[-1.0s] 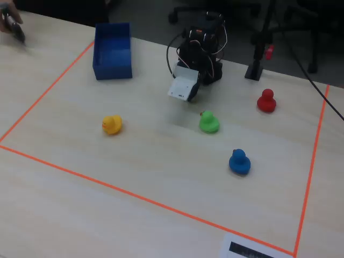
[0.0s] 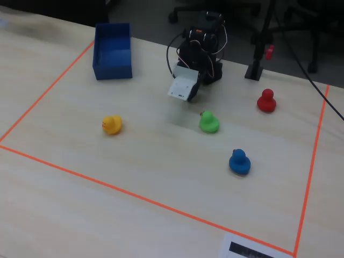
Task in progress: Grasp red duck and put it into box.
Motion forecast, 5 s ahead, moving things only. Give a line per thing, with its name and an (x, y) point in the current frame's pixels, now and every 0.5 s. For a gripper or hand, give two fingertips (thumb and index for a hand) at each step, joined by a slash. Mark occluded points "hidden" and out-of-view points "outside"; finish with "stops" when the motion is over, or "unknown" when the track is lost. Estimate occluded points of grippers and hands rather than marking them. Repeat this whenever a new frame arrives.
red rubber duck: (267, 102) (267, 102) (267, 102) (267, 102) (267, 102) (267, 102) (266, 102) (265, 101) (264, 101) (261, 100) (256, 98)
gripper: (185, 102)/(186, 102) (185, 102)/(186, 102) (185, 102)/(186, 102) (185, 102)/(186, 102) (185, 102)/(185, 102) (195, 99)/(201, 100) (251, 78)/(266, 75) (271, 97)/(287, 95) (251, 99)/(268, 99) (248, 98)/(264, 98) (248, 97)/(262, 98)

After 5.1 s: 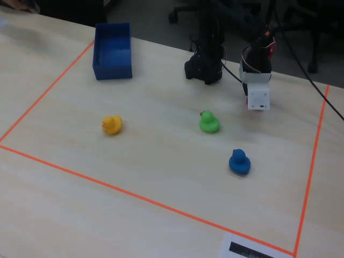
red rubber duck: (255, 98) hidden (192, 83) (121, 47) (113, 47) (110, 52) (105, 54) stops
human hand: (17, 8)/(27, 8) (20, 3)/(29, 2) outside outside (1, 17)/(6, 11) (1, 12)/(8, 8) (2, 10)/(9, 7) (2, 19)/(7, 11) (0, 18)/(3, 13) (0, 20)/(3, 16) (0, 23)/(3, 18)
gripper: (248, 97)/(258, 98) (238, 94)/(242, 94) (179, 87)/(183, 87) (109, 43)/(109, 45) (115, 43)/(115, 45) (114, 50)/(114, 52) (106, 45)/(101, 57) (128, 64)/(128, 64) (186, 93)/(186, 93) (187, 102)/(187, 102) (186, 102)/(189, 103)

